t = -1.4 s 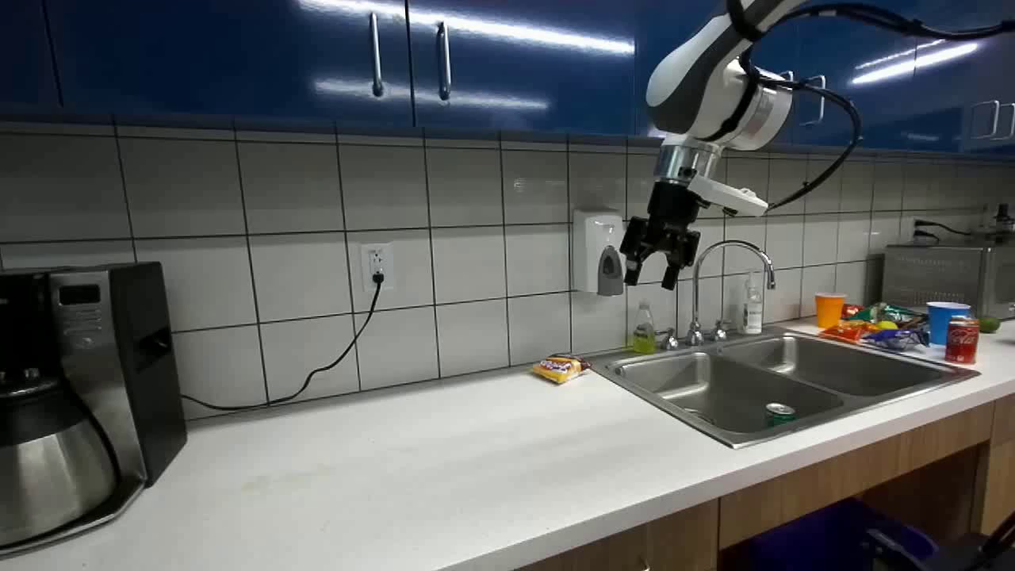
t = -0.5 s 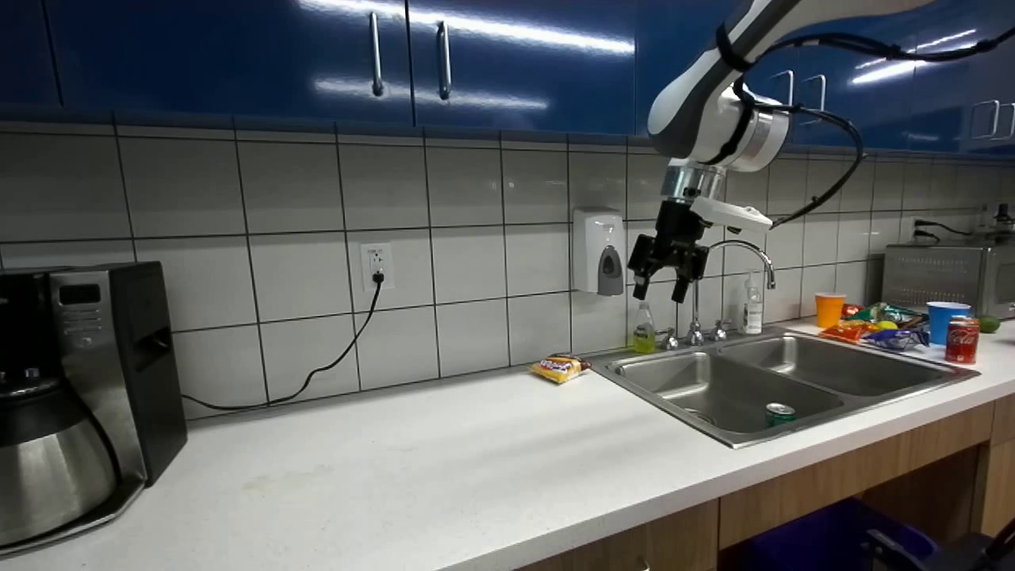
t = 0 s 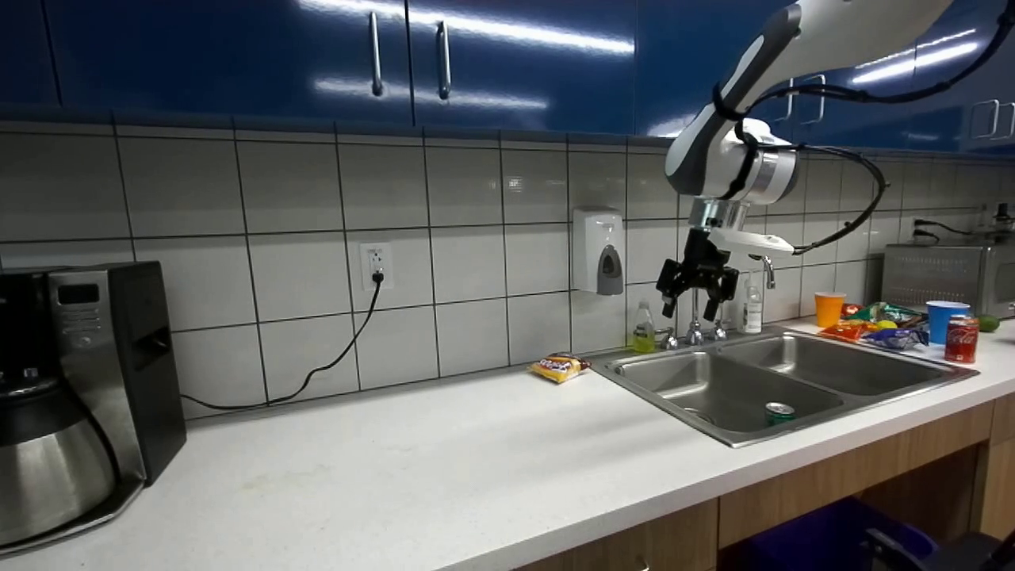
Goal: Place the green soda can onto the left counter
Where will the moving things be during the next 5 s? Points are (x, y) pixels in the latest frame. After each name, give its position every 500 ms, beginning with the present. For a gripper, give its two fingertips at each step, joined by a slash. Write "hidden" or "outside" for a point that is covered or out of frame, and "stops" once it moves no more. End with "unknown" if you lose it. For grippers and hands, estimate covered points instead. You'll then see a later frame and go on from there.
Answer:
gripper: (707, 319)/(670, 318) (739, 324)/(700, 323) (774, 336)/(734, 335) (794, 352)/(752, 351) (796, 372)/(754, 372) (809, 387)/(765, 386) (825, 398)/(780, 397) (822, 399)/(778, 398) (813, 403)/(769, 402) (805, 406)/(763, 405) (804, 412)/(762, 412)

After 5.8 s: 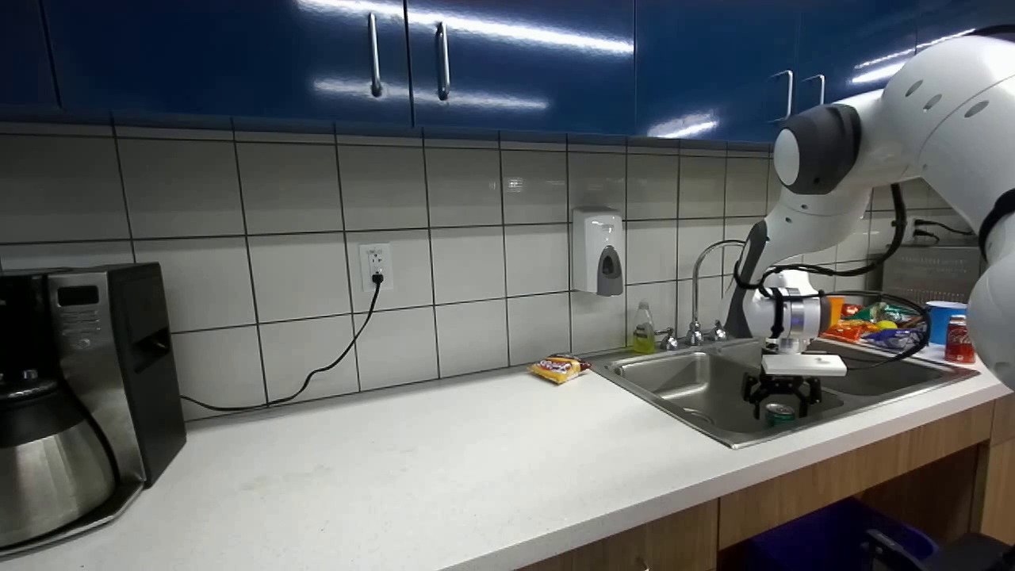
green soda can: (779, 428) (778, 428) (776, 428) (768, 422) (749, 401) (731, 387) (713, 373) (694, 361) (666, 374) (645, 392) (647, 402)
gripper: (801, 418)/(759, 418) (800, 419)/(758, 419) (792, 422)/(763, 422) (783, 419)/(756, 419) (761, 393)/(735, 394) (745, 363)/(720, 364) (727, 349)/(702, 350) (707, 352)/(682, 353) (678, 364)/(654, 367) (655, 380)/(632, 386) (657, 389)/(634, 395)

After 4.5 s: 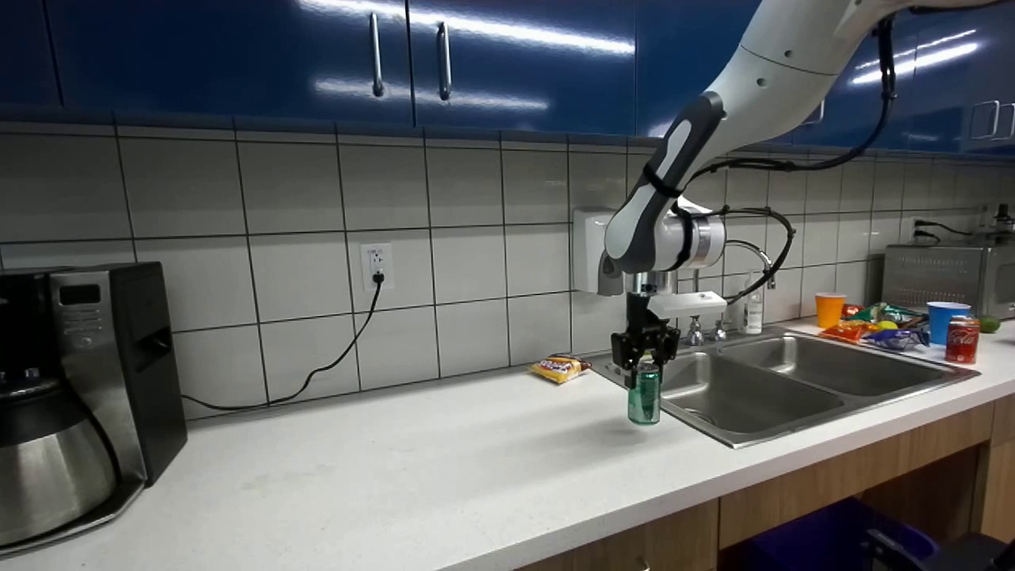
green soda can: (644, 393) (647, 402) (650, 409) stops
gripper: (654, 381)/(632, 386) (657, 389)/(635, 396) (661, 397)/(639, 404) (662, 401)/(640, 408) (663, 402)/(640, 409) (660, 400)/(638, 408) (659, 399)/(636, 407) (669, 404)/(637, 416) (665, 384)/(633, 396) (670, 365)/(637, 376) (679, 349)/(646, 359)

